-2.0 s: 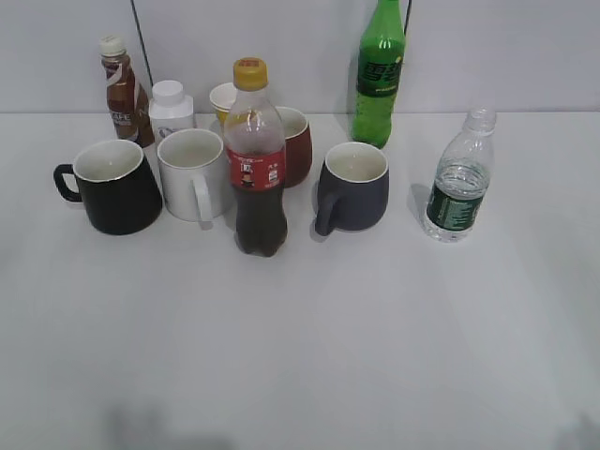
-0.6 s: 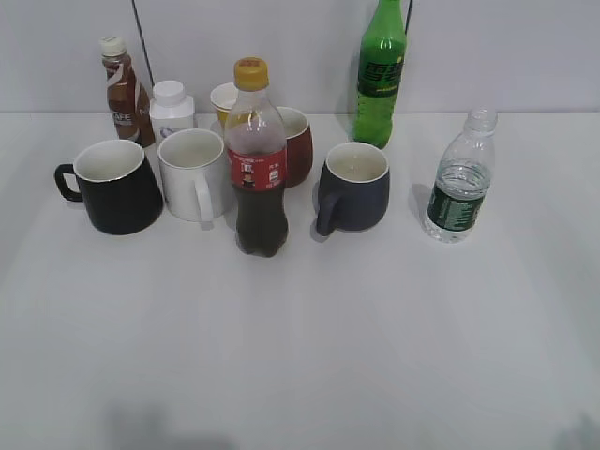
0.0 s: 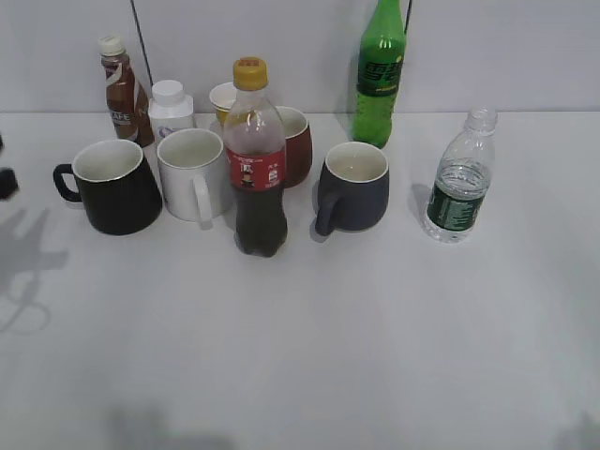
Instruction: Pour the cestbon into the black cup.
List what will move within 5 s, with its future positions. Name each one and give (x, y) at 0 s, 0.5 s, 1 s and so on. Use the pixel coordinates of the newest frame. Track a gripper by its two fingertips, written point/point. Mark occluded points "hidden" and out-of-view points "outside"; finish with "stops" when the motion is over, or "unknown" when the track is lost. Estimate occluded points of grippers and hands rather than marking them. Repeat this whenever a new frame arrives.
black mug: (114, 187) (114, 187) (114, 187) (115, 185) (117, 183) (121, 182) (104, 177) (76, 162) (65, 147) (74, 147) (125, 205)
clear Cestbon water bottle: (461, 180) (461, 180) (461, 180) (461, 180) (461, 180) (461, 180) (461, 180) (461, 180) (463, 180) (460, 179) (435, 181)
robot's left gripper: outside (30, 197)/(52, 200) (41, 186)/(67, 191) (53, 173)/(78, 177) (66, 168)/(89, 173) (88, 164)/(91, 165) (56, 156)/(60, 157) (24, 134)/(28, 135) (12, 106)/(17, 107) (16, 100)/(20, 101) (30, 126)/(34, 128)
robot's right gripper: outside outside outside outside outside outside outside (531, 134)/(594, 120) (467, 237)/(519, 228) (439, 187)/(488, 180) (433, 192)/(469, 183)

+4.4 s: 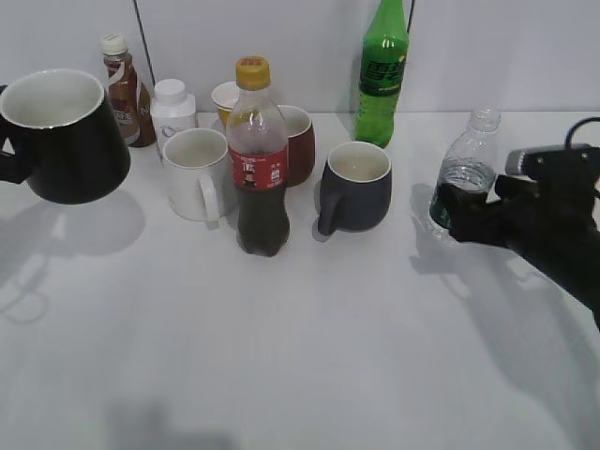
black mug: (64, 136) (115, 194) (166, 251) (219, 280) (261, 285) (272, 266) (274, 261) (274, 261) (266, 255) (167, 182) (78, 143)
clear Cestbon water bottle: (465, 179) (440, 181) (415, 182) (377, 180) (348, 170) (348, 150) (348, 141) (355, 143) (361, 140) (449, 127) (504, 125)
robot's left gripper: (17, 95)/(22, 97) (15, 119)/(19, 120) (120, 186)/(124, 188) (205, 239)/(208, 242) (229, 233)/(232, 236) (241, 202)/(245, 205) (242, 202)/(245, 204) (242, 202)/(245, 204) (240, 201)/(244, 203) (179, 156)/(183, 158) outside/(3, 117)
robot's right gripper: (446, 197)/(496, 189) (434, 190)/(470, 183) (399, 203)/(434, 176) (356, 212)/(378, 166) (355, 176)/(365, 124) (353, 153)/(356, 100) (355, 149)/(358, 96) (361, 154)/(367, 101) (359, 152)/(369, 99) (370, 157)/(410, 124) (484, 123)/(529, 112)

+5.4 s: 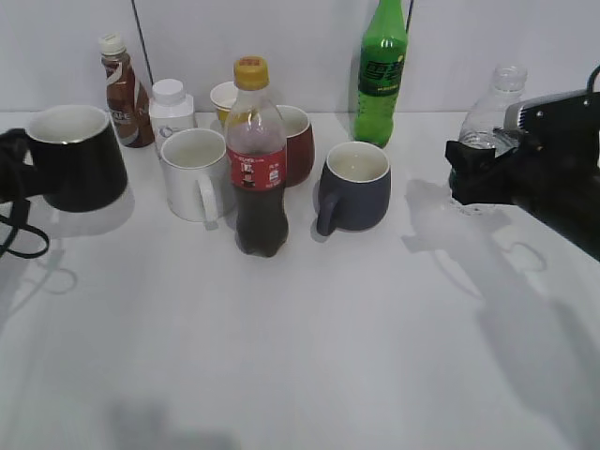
black mug: (75, 157) (93, 186) (100, 198) stops
clear Cestbon water bottle: (487, 143) (473, 172) (465, 180) (463, 181) stops
robot's left gripper: (20, 138)/(24, 138) (50, 177)/(54, 177) (47, 193)/(60, 194) (34, 220)/(51, 222) (10, 183)/(30, 185) outside outside outside stops
robot's right gripper: (453, 153)/(492, 142) (440, 177)/(477, 167) (436, 189)/(472, 179) (431, 190)/(466, 180) (428, 173)/(477, 160) (499, 17)/outside outside outside stops

